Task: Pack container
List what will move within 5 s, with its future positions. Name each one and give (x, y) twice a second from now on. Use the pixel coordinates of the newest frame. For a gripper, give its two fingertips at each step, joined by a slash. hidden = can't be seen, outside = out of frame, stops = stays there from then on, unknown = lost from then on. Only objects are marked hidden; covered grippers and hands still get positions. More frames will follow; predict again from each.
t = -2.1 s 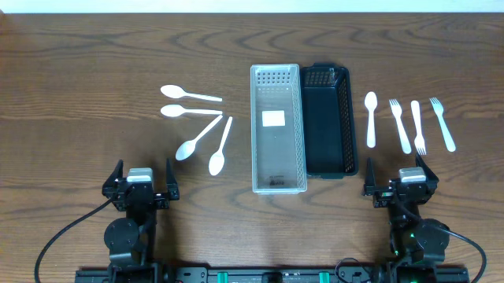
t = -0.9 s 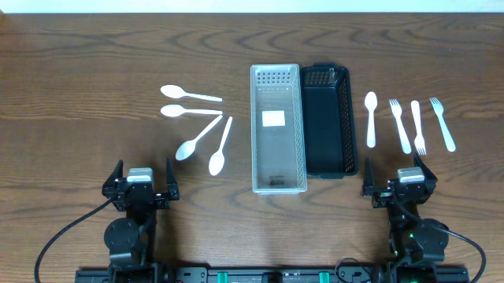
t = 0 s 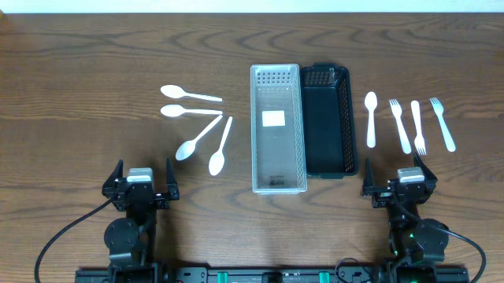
robot's right gripper: (368, 158)/(413, 154) (368, 158)/(413, 154) (374, 154)/(420, 153) (435, 140)/(490, 150) (417, 123)/(461, 126) (376, 123)/(413, 121) (367, 128)/(401, 130) (360, 124)/(395, 125) (361, 118)/(397, 119) stops

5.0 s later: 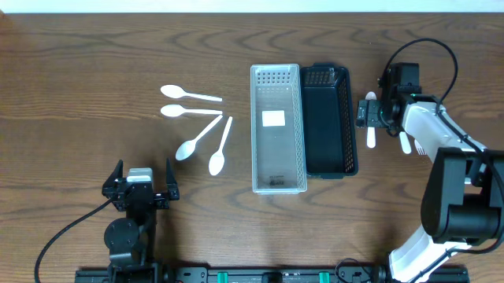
white plastic spoon: (371, 119) (371, 119) (371, 119) (371, 119) (367, 100) (363, 77) (324, 101) (324, 129) stops
robot's right gripper: (362, 116)/(398, 118) (354, 116)/(388, 118) (356, 114)/(384, 116) (368, 114)/(372, 115) (378, 93)/(381, 93) (355, 72)/(357, 72) (323, 96)/(325, 96) (309, 102)/(345, 102) (379, 92)/(421, 90) (386, 119)/(422, 110) (385, 118)/(420, 106)

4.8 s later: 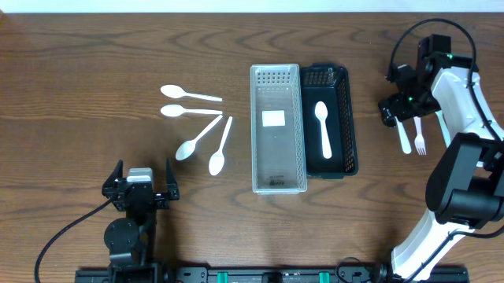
white plastic fork: (400, 126) (400, 126) (400, 126) (400, 126) (400, 126) (400, 126) (400, 126) (400, 126) (398, 127) (395, 129) (386, 94)
robot's right gripper: (385, 121)/(419, 109) (383, 121)/(417, 111) (378, 124)/(412, 118) (383, 125)/(416, 120) (381, 124)/(414, 119) (379, 123)/(413, 118) (377, 130)/(410, 124) (377, 130)/(409, 123) (390, 127)/(399, 125) (393, 128)/(395, 127) (383, 90)/(385, 90)

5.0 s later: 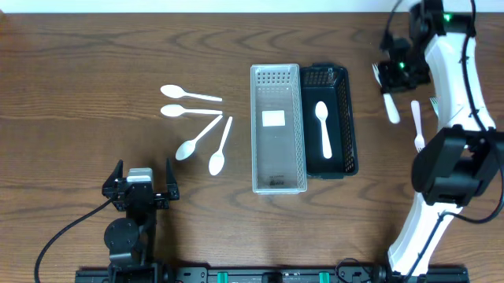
white plastic fork: (386, 94) (342, 105) (309, 114) (314, 116) stops
white plastic fork: (418, 127) hidden hidden (418, 127) (418, 127) (418, 127) (418, 127) (418, 127) (418, 127) (419, 129) (424, 102)
robot's right gripper: (383, 90)/(385, 90) (329, 87)/(331, 87) (313, 94)/(348, 97) (383, 87)/(422, 83) (412, 118)/(450, 116) (404, 130)/(441, 128) (403, 125)/(439, 125) (400, 128)/(435, 129) (404, 127)/(429, 127) (417, 128)/(419, 128) (422, 106)/(424, 106)

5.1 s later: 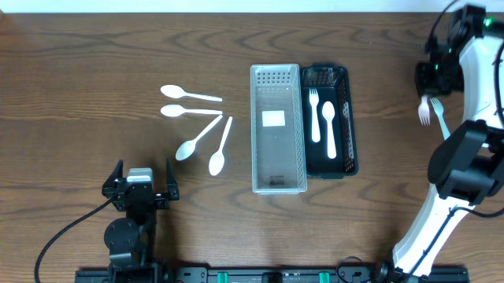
white plastic fork: (425, 95) (376, 68) (343, 97) (313, 115) (321, 119) stops
robot's right gripper: (422, 92)/(424, 92) (369, 67)/(371, 67) (340, 83)/(346, 84) (316, 92)/(347, 91) (383, 85)/(423, 79) (446, 97)/(487, 93) (432, 115)/(468, 111) (428, 118)/(463, 114) (427, 118)/(462, 114) (423, 126)/(457, 123) (438, 125)/(443, 124)

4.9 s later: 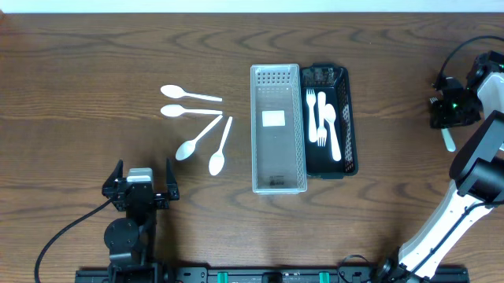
pale blue plastic fork: (443, 124) (440, 112) (400, 93) (350, 78) (331, 87) (327, 109) (328, 119) stops
robot's left gripper: (122, 162)/(166, 161) (122, 162)/(166, 161) (122, 162)/(166, 161) (122, 162)/(166, 161) (122, 162)/(166, 161) (122, 162)/(166, 161) (122, 162)/(166, 161) (122, 162)/(166, 161) (122, 162)/(166, 161) (124, 162)/(167, 159) (125, 132)/(170, 135)
robot's right gripper: (435, 125)/(446, 124) (439, 122)/(441, 122) (400, 79)/(402, 79) (342, 76)/(344, 76) (331, 80)/(335, 80) (305, 81)/(340, 81) (378, 72)/(414, 81) (453, 91)/(490, 109) (477, 98)/outside stops

